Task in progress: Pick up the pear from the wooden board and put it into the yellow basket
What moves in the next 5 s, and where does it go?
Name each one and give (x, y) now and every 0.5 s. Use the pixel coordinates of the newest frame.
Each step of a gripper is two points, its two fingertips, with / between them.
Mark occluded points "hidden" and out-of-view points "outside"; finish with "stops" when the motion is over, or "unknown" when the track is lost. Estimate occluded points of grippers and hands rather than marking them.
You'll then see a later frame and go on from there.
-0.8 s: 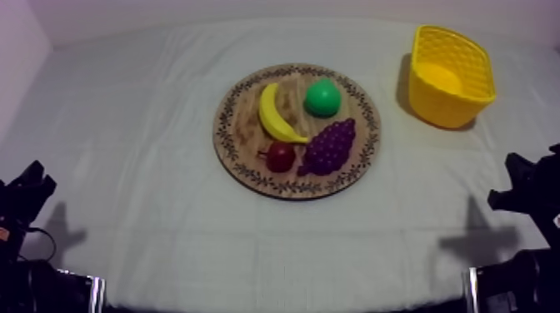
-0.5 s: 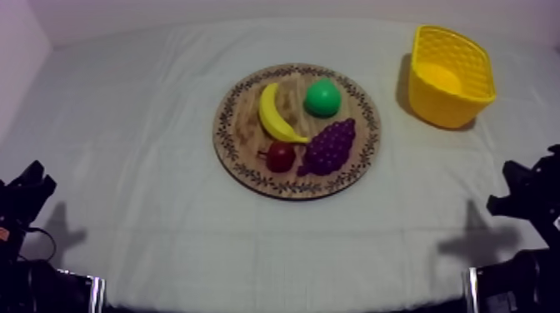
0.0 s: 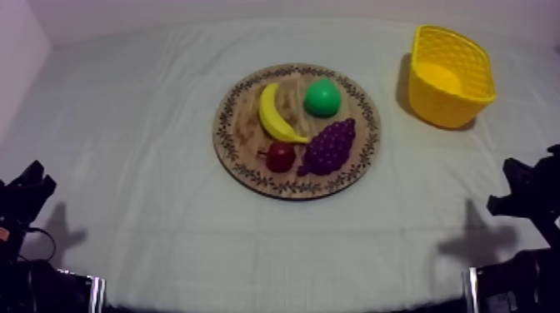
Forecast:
robot's right gripper: (508, 158)/(509, 158) (515, 120)/(515, 120) (493, 47)/(493, 47) (414, 28)/(414, 28) (370, 36)/(370, 36) (350, 66)/(350, 66) (332, 69)/(363, 60) (318, 82)/(369, 66) (307, 91)/(355, 76) (292, 99)/(338, 86) (285, 109)/(319, 95)

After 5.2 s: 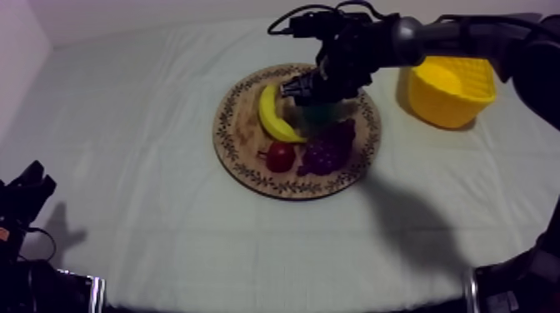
green pear: (320, 105) (365, 66) (415, 45) (432, 61) (450, 76) (460, 85) stops
robot's right gripper: (286, 110)/(320, 96) (319, 67)/(358, 54) (398, 37)/(437, 30) (426, 53)/(463, 51) (414, 66)/(448, 65) (429, 61)/(449, 62) (465, 64)/(466, 64) (494, 100)/(495, 100) (496, 153)/(497, 153) (504, 159)/(505, 159) (509, 155)/(509, 155)

